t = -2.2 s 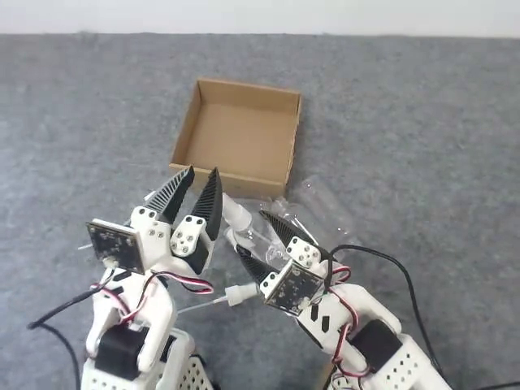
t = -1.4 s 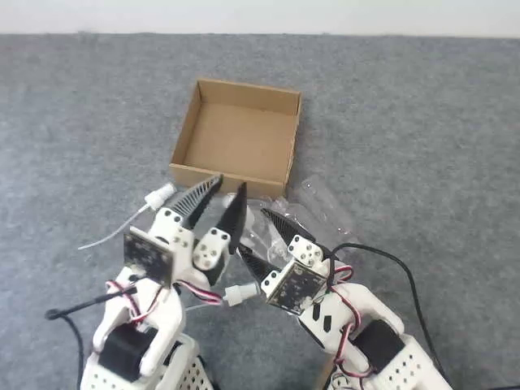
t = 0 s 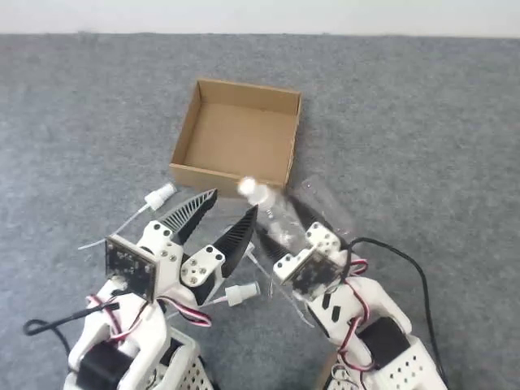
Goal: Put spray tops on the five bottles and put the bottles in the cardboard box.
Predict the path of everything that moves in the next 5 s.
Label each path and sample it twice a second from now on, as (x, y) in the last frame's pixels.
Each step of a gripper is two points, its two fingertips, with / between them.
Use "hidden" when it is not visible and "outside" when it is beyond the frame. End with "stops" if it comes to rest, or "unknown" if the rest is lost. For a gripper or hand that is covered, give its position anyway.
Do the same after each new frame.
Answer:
clear bottle with white spray top: (278, 216) (327, 182) (322, 168) (300, 180) (284, 187) (288, 183) (302, 179) (310, 174) (309, 156) (269, 130) (234, 100)
left gripper: (216, 189)/(258, 206) (219, 190)/(259, 206) (250, 201)/(293, 226) (252, 195)/(296, 221) (246, 186)/(290, 211) (236, 185)/(280, 208) (211, 193)/(256, 205) (160, 192)/(182, 195) (129, 189)/(135, 189) (116, 184)/(121, 184) (104, 185)/(109, 185)
right gripper: (254, 223)/(288, 195) (295, 180)/(337, 162) (299, 170)/(346, 152) (279, 183)/(325, 161) (265, 194)/(308, 168) (271, 191)/(314, 166) (284, 184)/(330, 165) (290, 180)/(335, 160) (287, 163)/(334, 143) (247, 135)/(290, 113) (218, 112)/(254, 92)

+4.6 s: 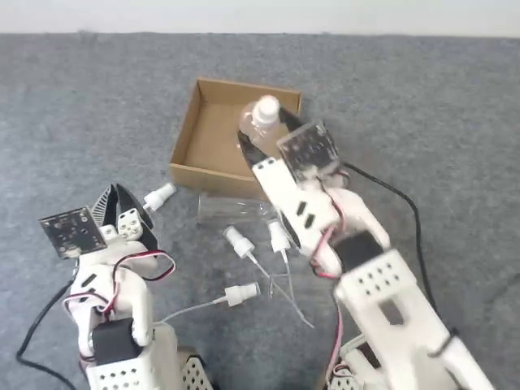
clear bottle with white spray top: (259, 125) (228, 94) (215, 93) (203, 96) (197, 96) (200, 92) (202, 89) (204, 85) stops
left gripper: (112, 184)/(117, 184) (102, 185)/(107, 185) stops
right gripper: (238, 130)/(279, 107) (213, 107)/(248, 89) (196, 106)/(231, 88) (183, 108)/(217, 91) (179, 108)/(213, 91) (181, 101)/(216, 86) (183, 95)/(218, 83) (185, 90)/(220, 79) (188, 86)/(221, 76) (189, 85)/(225, 76) (190, 88)/(231, 78)

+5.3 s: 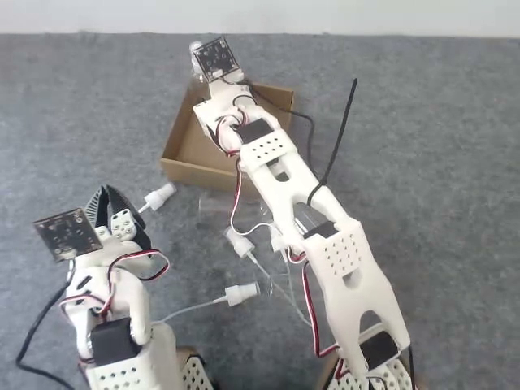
clear bottle with white spray top: (206, 83) (206, 83) (206, 83) (206, 83) (206, 83) (206, 83) (206, 84) (209, 90) (215, 97) (219, 99) (219, 99)
open cardboard box: (229, 136) (229, 136) (229, 136) (229, 136) (229, 136) (229, 136) (231, 137) (240, 140) (253, 143) (258, 143) (258, 143)
right gripper: (190, 89)/(234, 80) (205, 104)/(244, 93) (221, 119)/(255, 106) (237, 130)/(267, 116) (252, 133)/(278, 121) (259, 138)/(282, 128) (268, 143)/(288, 135) (286, 141)/(300, 136) (302, 138)/(313, 136) (309, 134)/(322, 132) (311, 129)/(328, 125)

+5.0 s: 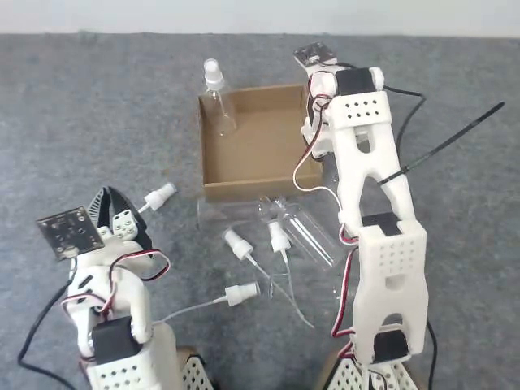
right gripper: (311, 129)/(328, 125) (304, 140)/(327, 132) (295, 160)/(323, 147) (279, 202)/(309, 183) (271, 226)/(303, 202) (275, 232)/(307, 206) (280, 236)/(311, 210) (285, 240)/(315, 215) (287, 242)/(316, 217) (286, 240)/(314, 217) (290, 235)/(318, 213)

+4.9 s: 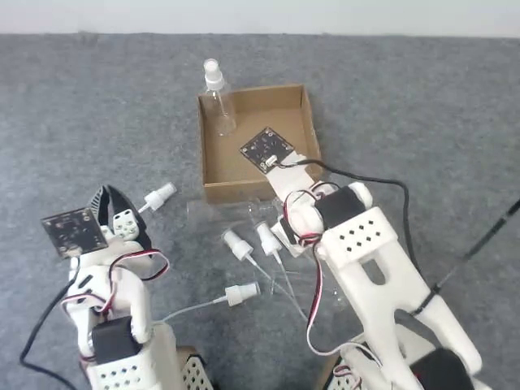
left gripper: (103, 184)/(108, 184) (86, 194)/(90, 194) (72, 202)/(77, 203) (77, 208)/(82, 209) (94, 213)/(100, 216) (103, 209)/(113, 215) (119, 202)/(136, 214) (136, 199)/(158, 216) (142, 197)/(165, 215) (145, 197)/(164, 213) (145, 201)/(152, 207)

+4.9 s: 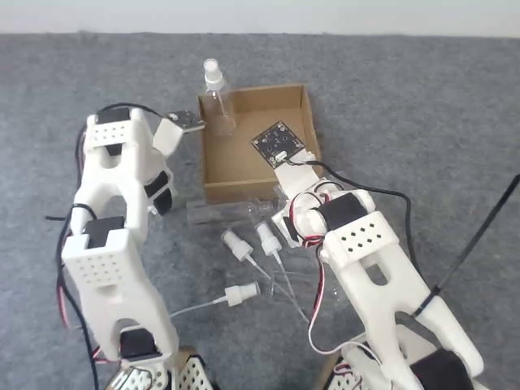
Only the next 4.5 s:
white spray top with tube: (138, 213) hidden hidden hidden hidden (149, 193) (148, 186) (139, 174) (128, 163) (136, 170)
clear plastic bottle: (308, 221) (308, 221) (308, 221) (308, 221) (308, 221) (308, 221) (309, 220) (308, 224) (303, 232) (292, 238)
left gripper: (146, 202)/(154, 209) (139, 193)/(146, 199) (133, 184)/(139, 190) (129, 192)/(136, 197) (134, 191)/(142, 195) (141, 177)/(156, 180) (138, 164)/(162, 163) (122, 155)/(152, 150) (104, 144)/(136, 135) (111, 155)/(146, 144)
right gripper: (291, 228)/(318, 206) (291, 228)/(318, 206) (291, 228)/(318, 206) (291, 228)/(318, 206) (291, 228)/(318, 206) (291, 228)/(318, 206) (290, 222)/(318, 201) (285, 220)/(314, 199) (276, 222)/(306, 200) (263, 224)/(294, 202)

